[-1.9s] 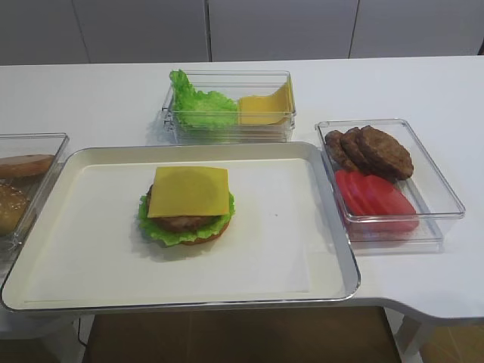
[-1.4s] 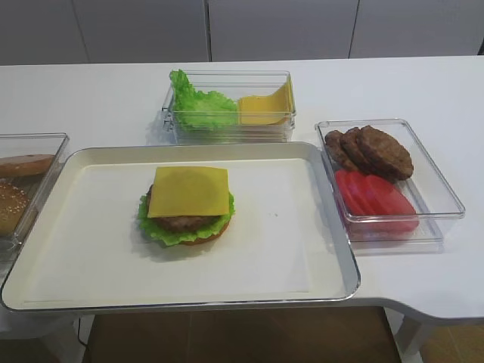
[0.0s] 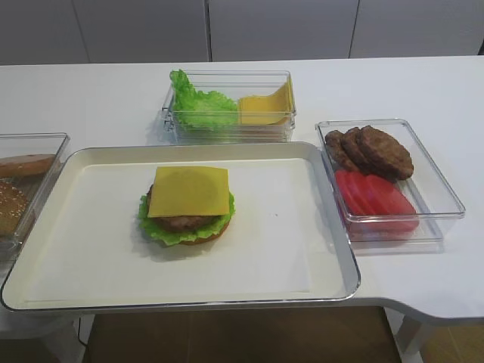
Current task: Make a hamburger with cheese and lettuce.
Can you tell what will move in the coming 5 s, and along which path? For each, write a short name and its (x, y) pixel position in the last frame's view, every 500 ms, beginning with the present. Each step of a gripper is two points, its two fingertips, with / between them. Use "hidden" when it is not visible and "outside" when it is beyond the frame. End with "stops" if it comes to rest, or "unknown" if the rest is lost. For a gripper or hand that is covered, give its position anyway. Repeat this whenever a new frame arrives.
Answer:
sesame top bun: hidden hidden hidden (15, 116) (55, 123) (125, 136) (175, 147) (182, 163) (182, 167) (180, 169) (179, 170)
robot's left gripper: outside outside outside outside (46, 109)/(62, 94) (142, 129)/(155, 113) (151, 142)/(163, 126) (160, 157)/(173, 142) (160, 161)/(172, 146) (158, 163)/(170, 148) (156, 164)/(169, 149)

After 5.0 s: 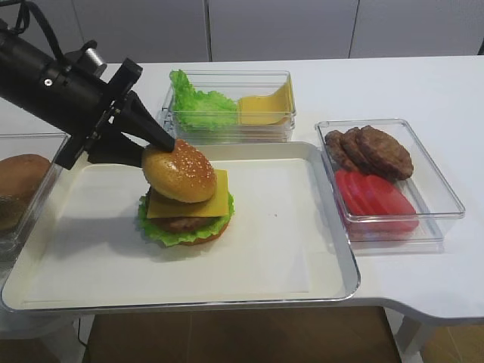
sesame top bun: (179, 170) (180, 170) (180, 171) (182, 172) (182, 172) (182, 172) (182, 172) (182, 175) (183, 182) (183, 189) (183, 191)
robot's left gripper: (156, 164)/(169, 149) (156, 164)/(169, 149) (156, 164)/(169, 149) (159, 166)/(173, 150) (159, 167)/(172, 151) (159, 168)/(172, 152) (158, 168)/(172, 152) (161, 171)/(175, 155) (159, 174)/(173, 158) (140, 195)/(164, 176) (135, 194)/(162, 174)

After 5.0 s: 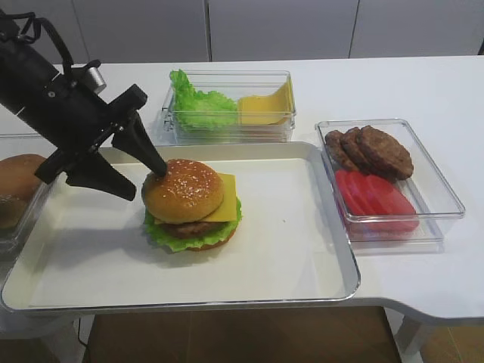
robot's left gripper: (136, 194)/(162, 174) (125, 192)/(160, 166) (67, 143)/(106, 121) outside outside outside stops

